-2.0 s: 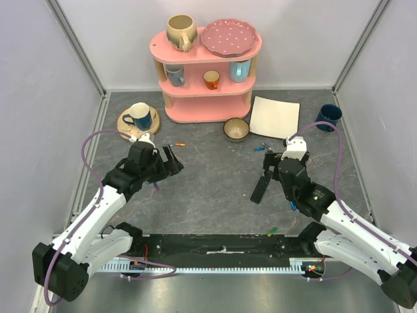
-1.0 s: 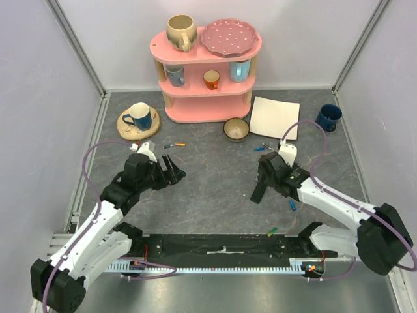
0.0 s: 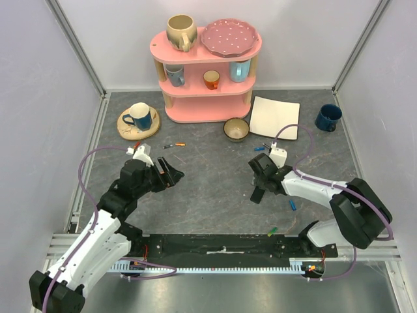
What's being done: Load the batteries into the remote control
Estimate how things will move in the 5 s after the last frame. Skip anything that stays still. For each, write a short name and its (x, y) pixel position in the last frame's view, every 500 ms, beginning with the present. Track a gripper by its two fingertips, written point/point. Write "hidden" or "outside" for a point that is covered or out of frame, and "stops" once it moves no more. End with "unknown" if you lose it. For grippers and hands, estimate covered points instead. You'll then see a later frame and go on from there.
black remote control: (261, 187) (260, 188) (228, 181) (215, 181) (213, 180) stops
robot's left gripper: (169, 179)/(183, 174) (168, 179)/(182, 174) (163, 179)/(176, 173) (159, 181)/(173, 175) (159, 182)/(174, 176) (161, 184)/(178, 176) (178, 179)/(198, 175) (188, 177)/(208, 174) (196, 175)/(215, 175) (198, 174)/(216, 174) (200, 173)/(215, 173)
robot's right gripper: (257, 181)/(272, 186) (257, 182)/(266, 184) (225, 173)/(233, 172) (212, 177)/(220, 175) (204, 177)/(218, 175) (217, 168)/(237, 166) (245, 176)/(267, 175) (249, 178)/(271, 177) (248, 182)/(270, 180) stops

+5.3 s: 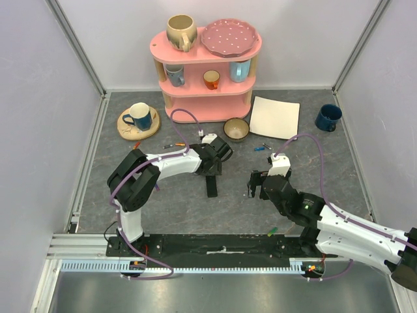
black remote control: (211, 180) (210, 182) (205, 173) (200, 164) (200, 168) (201, 168) (201, 169) (201, 169) (203, 170) (208, 174) (214, 172)
robot's left gripper: (201, 172)/(215, 172) (204, 173)/(213, 172) (203, 165)/(212, 164) (200, 158)/(204, 159) (200, 154)/(200, 157) (202, 155)/(201, 158) (202, 155)/(201, 158) (201, 155)/(201, 158) (201, 155)/(201, 159) (203, 153)/(202, 157) (194, 151)/(199, 152)
robot's right gripper: (249, 183)/(270, 181) (249, 183)/(270, 181) (249, 174)/(271, 171) (228, 175)/(245, 168) (212, 186)/(222, 176) (204, 187)/(211, 178) (200, 187)/(205, 178) (199, 186)/(201, 179) (199, 185)/(200, 181) (206, 190)/(208, 184) (229, 172)/(237, 166)

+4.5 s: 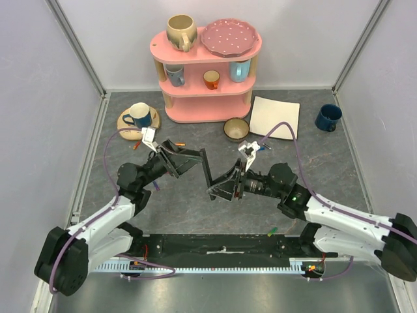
black remote control: (208, 174) (214, 172) (221, 169) (223, 168) (222, 168) (222, 168) (220, 167) (212, 167) (197, 170) (190, 170) (190, 168)
robot's left gripper: (202, 152)/(202, 157) (195, 151)/(200, 152) (208, 159)/(218, 159) (217, 159)/(226, 159) (223, 160)/(230, 160) (224, 160)/(228, 160) (225, 159)/(227, 159) (218, 158)/(219, 158) (195, 167)/(196, 167) (192, 160)/(193, 161) (194, 159)/(195, 160)
robot's right gripper: (207, 190)/(209, 184) (230, 172)/(238, 166) (228, 177)/(236, 172) (224, 180)/(233, 175) (222, 180)/(231, 175) (222, 180)/(231, 175) (217, 182)/(234, 173) (234, 178)/(253, 169) (221, 185)/(237, 180) (207, 178)/(217, 176) (202, 180)/(210, 177)

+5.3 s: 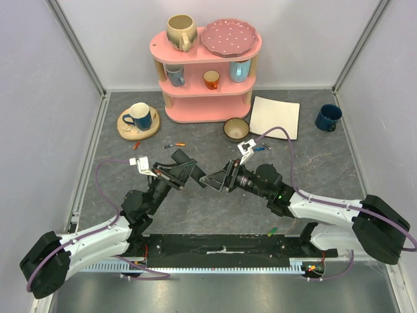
black remote control: (190, 168) (190, 168) (190, 168) (190, 168) (191, 168) (191, 168) (191, 168) (191, 168) (192, 168) (196, 167) (205, 168)
robot's left gripper: (194, 159)/(195, 160) (194, 160)/(195, 160) (194, 160)/(195, 160) (194, 160)/(195, 160) (194, 160)/(195, 160) (195, 159)/(196, 160) (195, 159)/(196, 159) (195, 158)/(196, 159) (196, 160)/(197, 160) (198, 159)/(199, 159) (209, 160)/(210, 159)
robot's right gripper: (201, 179)/(208, 177) (199, 177)/(205, 176) (198, 177)/(204, 176) (198, 176)/(203, 176) (198, 176)/(202, 176) (199, 176)/(202, 176) (199, 176)/(202, 176) (199, 178)/(204, 177) (198, 178)/(209, 174) (209, 184)/(225, 172) (212, 189)/(229, 176)

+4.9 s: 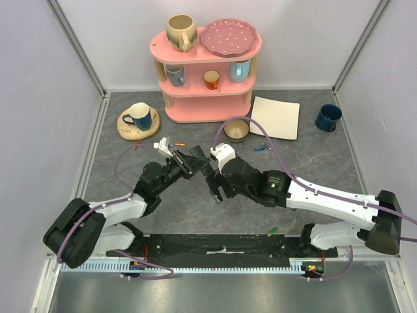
black remote control: (205, 168) (205, 168) (206, 168) (206, 168) (206, 167) (206, 167) (206, 166) (205, 166) (201, 164) (197, 163) (194, 162)
robot's left gripper: (209, 160)/(209, 159) (212, 161)/(212, 160) (212, 161)/(212, 160) (212, 161)/(212, 160) (210, 160)/(211, 159) (210, 160)/(211, 159) (210, 159)/(211, 158) (210, 158)/(211, 158) (208, 159)/(209, 158) (200, 154)/(200, 154) (198, 153)/(198, 154)
robot's right gripper: (211, 190)/(229, 177) (210, 186)/(226, 175) (211, 186)/(223, 177) (211, 185)/(220, 179) (210, 185)/(219, 179) (210, 186)/(219, 180) (211, 185)/(219, 180) (210, 187)/(221, 180) (206, 187)/(224, 176) (211, 178)/(226, 176) (204, 172)/(212, 173)

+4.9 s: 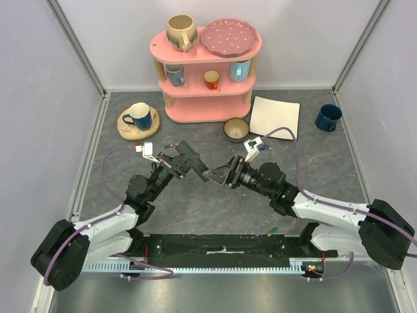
black remote control: (194, 162) (194, 162) (194, 162) (194, 162) (194, 162) (194, 162) (194, 163) (197, 164) (204, 167) stops
robot's left gripper: (197, 153)/(198, 153) (198, 153)/(199, 153) (198, 154)/(199, 155) (198, 154)/(199, 155) (198, 154)/(198, 155) (197, 154)/(198, 154) (197, 154)/(198, 154) (198, 155)/(199, 155) (209, 159)/(210, 158) stops
robot's right gripper: (204, 173)/(212, 174) (203, 172)/(211, 174) (202, 172)/(210, 174) (202, 171)/(208, 173) (203, 171)/(206, 172) (202, 172)/(205, 172) (200, 171)/(207, 173) (205, 174)/(218, 172) (211, 176)/(230, 165) (211, 184)/(229, 171) (210, 184)/(225, 173)

